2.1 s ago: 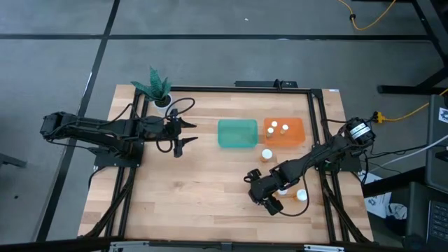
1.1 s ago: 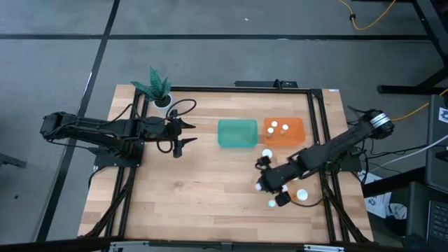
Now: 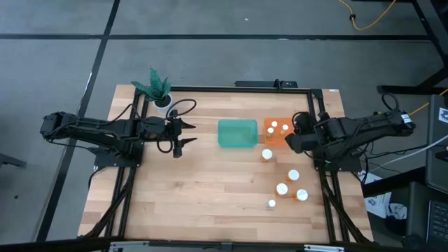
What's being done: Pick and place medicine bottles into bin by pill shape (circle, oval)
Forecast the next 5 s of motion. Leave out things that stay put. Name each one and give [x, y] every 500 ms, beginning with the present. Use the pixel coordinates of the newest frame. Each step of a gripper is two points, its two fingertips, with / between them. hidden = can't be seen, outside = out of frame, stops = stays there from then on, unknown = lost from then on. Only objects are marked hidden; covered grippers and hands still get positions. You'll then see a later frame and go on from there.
robot's right gripper: [296, 126]/[300, 123] [295, 129]/[299, 127] [292, 129]/[296, 127] [290, 129]/[294, 128] [291, 129]/[296, 127] [291, 130]/[297, 128] [290, 132]/[296, 129] [293, 131]/[299, 129] [282, 148]/[286, 144] [280, 186]/[278, 178] [279, 198]/[275, 190]

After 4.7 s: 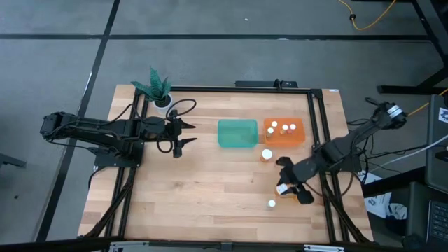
robot's right gripper: [282, 194]/[278, 186] [278, 201]/[274, 189] [276, 207]/[269, 193] [277, 206]/[270, 193] [274, 209]/[267, 197] [274, 208]/[269, 201] [273, 202]/[270, 197] [283, 151]/[285, 145] [286, 136]/[289, 131] [279, 132]/[282, 128] [278, 137]/[281, 132]

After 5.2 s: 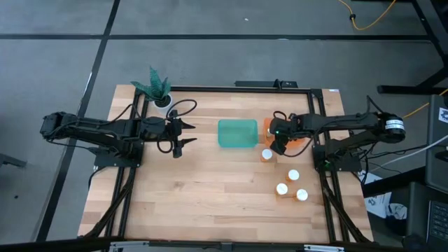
large amber medicine bottle: [293, 176] [293, 176] [293, 176] [293, 176] [293, 176] [293, 176] [291, 175] [287, 170] [281, 165] [271, 163] [255, 160]
large amber medicine bottle: [300, 196] [300, 196] [300, 196] [300, 196] [300, 196] [300, 196] [299, 191] [294, 181] [285, 175] [271, 174] [256, 173]
large amber medicine bottle: [281, 190] [281, 190] [281, 190] [281, 190] [281, 190] [281, 190] [281, 190] [281, 190] [279, 190] [269, 187] [258, 183]
robot's right gripper: [278, 137]/[280, 133] [276, 138]/[279, 134] [275, 139]/[279, 133] [277, 135]/[281, 129] [294, 167]/[298, 161] [313, 197]/[316, 189] [306, 207]/[309, 199] [297, 180]/[302, 173] [294, 172]/[297, 164] [274, 169]/[277, 162] [258, 165]/[260, 158]

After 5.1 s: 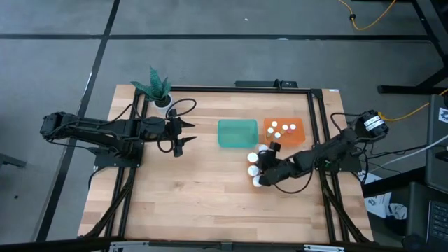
large amber medicine bottle: [252, 159] [248, 159] [248, 159] [248, 159] [248, 159] [248, 159] [248, 159] [248, 159] [251, 160] [251, 160] [242, 140]
robot's left gripper: [195, 127]/[197, 137] [196, 126]/[198, 136] [222, 136]/[223, 146] [241, 155]/[241, 165] [242, 154]/[243, 163] [239, 154]/[241, 166] [237, 155]/[239, 165] [244, 155]/[246, 166] [251, 155]/[253, 166] [252, 155]/[253, 163] [244, 130]/[247, 139]
robot's right gripper: [255, 164]/[258, 156] [250, 160]/[252, 152] [280, 152]/[283, 144] [286, 167]/[288, 159] [285, 169]/[288, 162] stops

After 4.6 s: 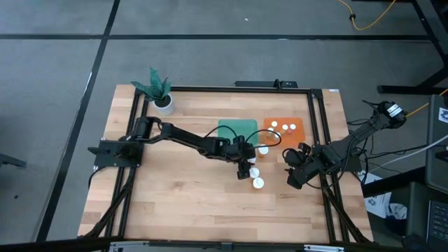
large amber medicine bottle: [262, 151] [262, 151] [262, 151] [262, 151] [262, 151] [262, 151] [262, 151] [262, 151] [261, 151] [259, 154] [250, 144]
large amber medicine bottle: [251, 160] [240, 135] [231, 129] [228, 131] stops
robot's left gripper: [252, 156]/[253, 164] [241, 124]/[244, 132] [232, 124]/[235, 131] [227, 126]/[231, 135] [230, 121]/[235, 132] [230, 116]/[235, 129] [226, 121]/[231, 134] stops
robot's right gripper: [286, 170]/[288, 163] [286, 170]/[288, 163] [285, 170]/[288, 163] [285, 170]/[287, 163] [284, 170]/[287, 163] [276, 165]/[278, 157] [269, 164]/[274, 153] [260, 158]/[267, 149] [256, 155]/[263, 146] [256, 160]/[260, 154] [246, 145]/[249, 138]

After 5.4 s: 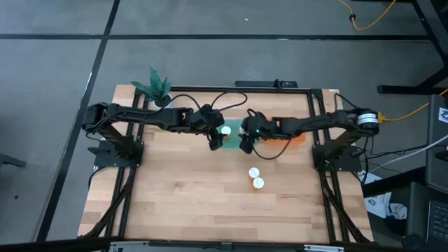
large amber medicine bottle: [258, 184] [258, 184] [258, 184] [258, 184] [258, 184] [257, 184] [257, 183] [258, 177] [255, 161] [252, 145] [250, 135]
robot's right gripper: [240, 135]/[243, 129] [235, 134]/[239, 128] [236, 133]/[242, 124] [254, 158]/[255, 147] [270, 185]/[270, 173] [265, 190]/[265, 178] [251, 188]/[254, 176] [255, 183]/[257, 175] [257, 161]/[260, 153] [249, 137]/[253, 130] [244, 138]/[247, 131]

